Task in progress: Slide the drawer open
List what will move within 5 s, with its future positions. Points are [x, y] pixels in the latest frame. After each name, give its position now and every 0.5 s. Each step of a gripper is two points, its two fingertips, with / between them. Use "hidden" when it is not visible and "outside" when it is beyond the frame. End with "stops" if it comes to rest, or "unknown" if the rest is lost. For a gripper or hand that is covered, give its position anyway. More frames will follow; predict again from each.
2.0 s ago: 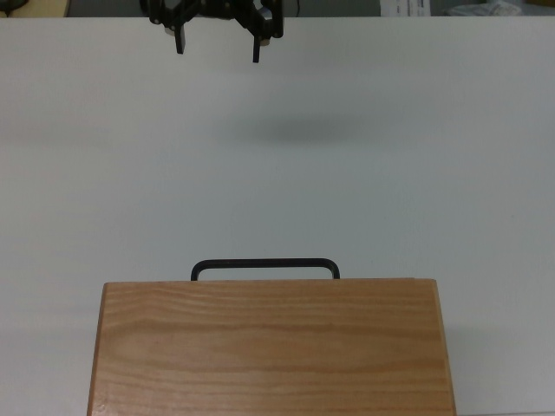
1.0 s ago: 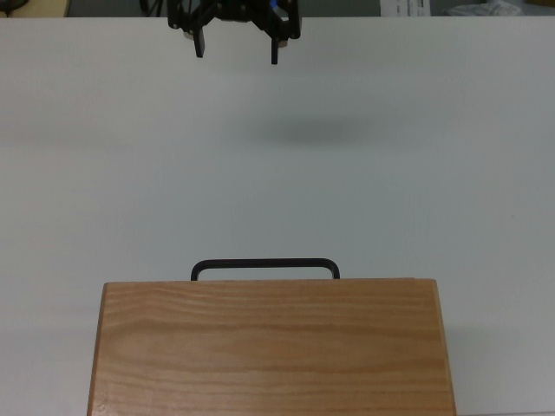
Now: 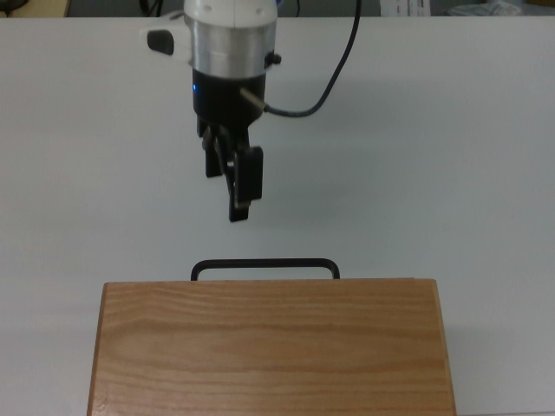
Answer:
wooden drawer with black handle: [271, 406] [271, 406] [271, 403] [271, 387] [271, 355] [270, 307] [269, 262] [267, 234] [266, 216] [265, 203] [267, 199]
gripper: [210, 176]/[232, 217] [224, 224]/[242, 259] [237, 257]/[249, 278] [250, 269]/[252, 272] [265, 243]/[266, 245] [274, 195]/[275, 198] [274, 159]/[275, 162] [273, 137]/[273, 139] [271, 123]/[272, 125] [269, 110]/[269, 112] [262, 96]/[269, 115]

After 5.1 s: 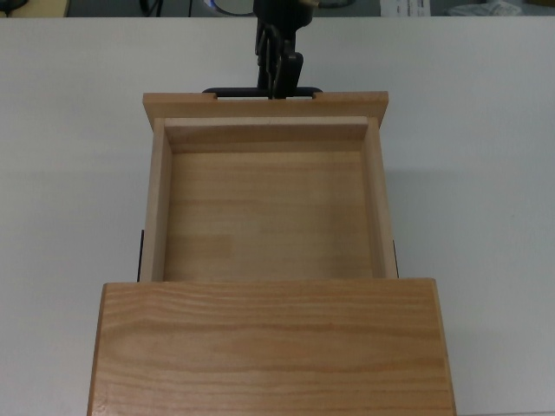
gripper: [261, 93]/[270, 115] [257, 66]/[275, 97] [256, 25]/[299, 54] [247, 1]/[311, 10] [233, 14]/[297, 14] [232, 16]/[298, 15] [232, 18]/[299, 17] [233, 25]/[300, 24] [233, 23]/[299, 22] [232, 21]/[299, 20] [232, 16]/[299, 16]

